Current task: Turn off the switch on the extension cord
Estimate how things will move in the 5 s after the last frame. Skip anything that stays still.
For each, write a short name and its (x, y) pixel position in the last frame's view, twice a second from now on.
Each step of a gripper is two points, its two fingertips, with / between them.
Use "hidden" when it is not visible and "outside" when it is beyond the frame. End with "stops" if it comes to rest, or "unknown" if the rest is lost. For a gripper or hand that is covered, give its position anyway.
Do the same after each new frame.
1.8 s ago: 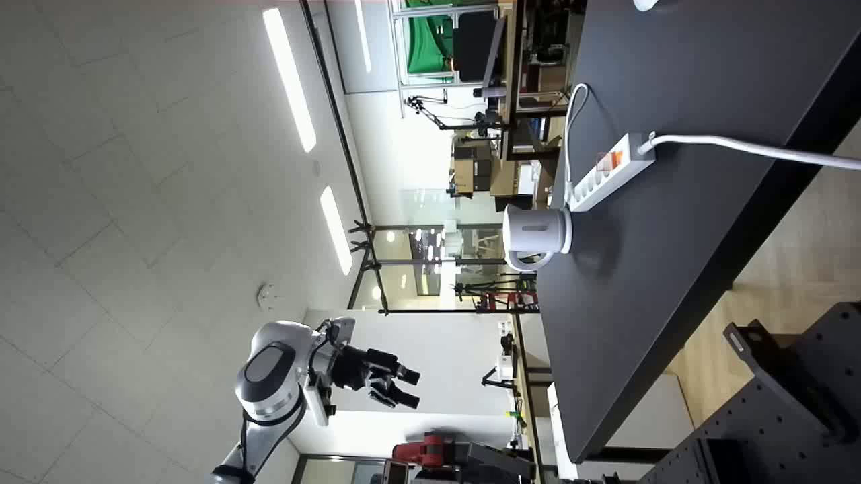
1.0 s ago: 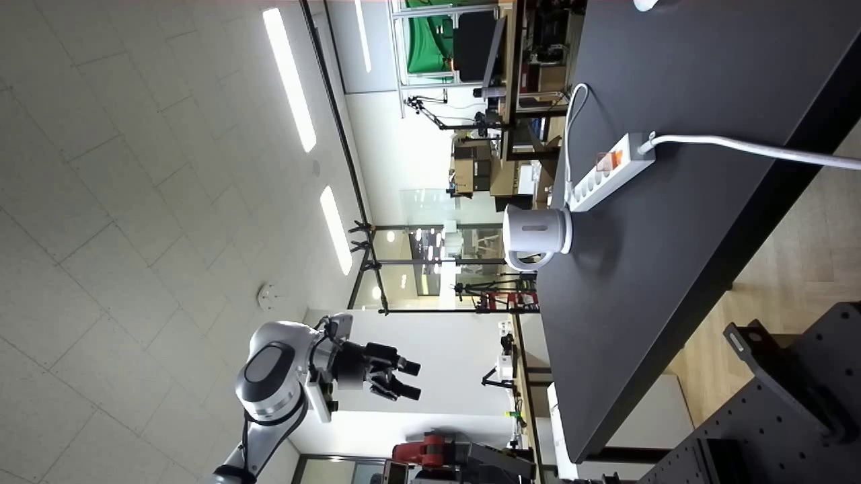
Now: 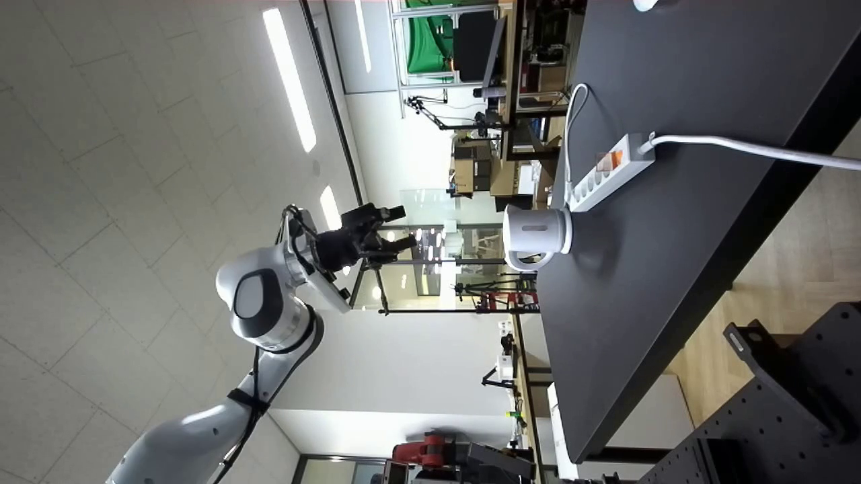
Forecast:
black robot gripper: (404, 211)/(414, 241) (404, 210)/(414, 240) (427, 190)/(435, 220) (499, 168)/(504, 186) (558, 173)/(561, 176) (580, 182)/(581, 185) (585, 183)/(586, 186) (584, 175)/(585, 178) (586, 163)/(588, 166) (588, 155)/(590, 158) (597, 160)/(600, 163)

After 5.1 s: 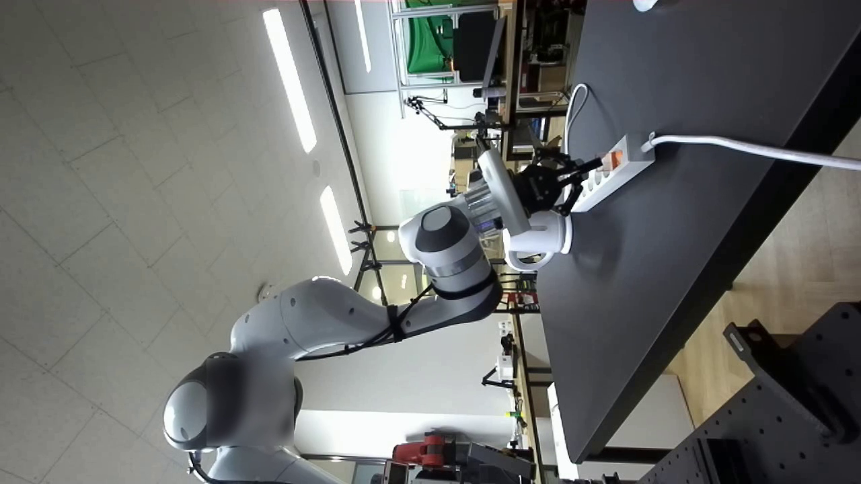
black robot gripper: (599, 161)/(601, 164) (606, 156)/(609, 159) (612, 152)/(615, 155) (617, 149)/(619, 151) (621, 142)/(622, 145) stops

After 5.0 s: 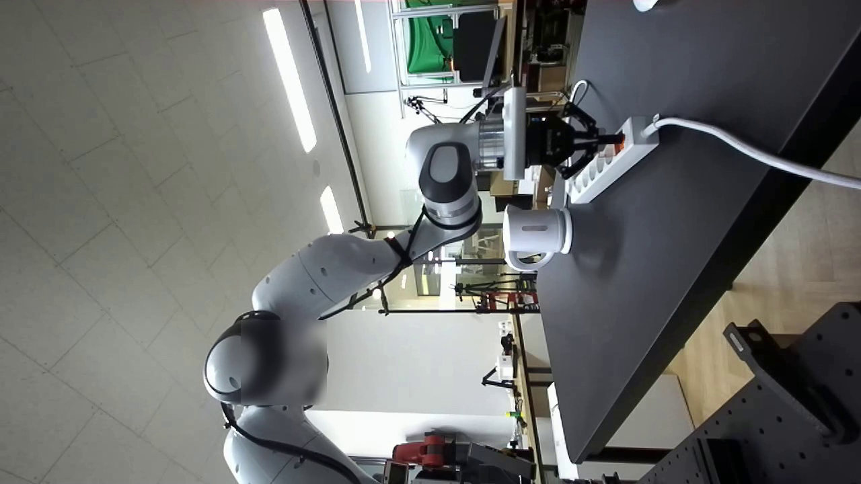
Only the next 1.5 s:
black robot gripper: (623, 137)/(624, 140) (623, 140)/(624, 142) (582, 152)/(584, 154) (539, 164)/(540, 167)

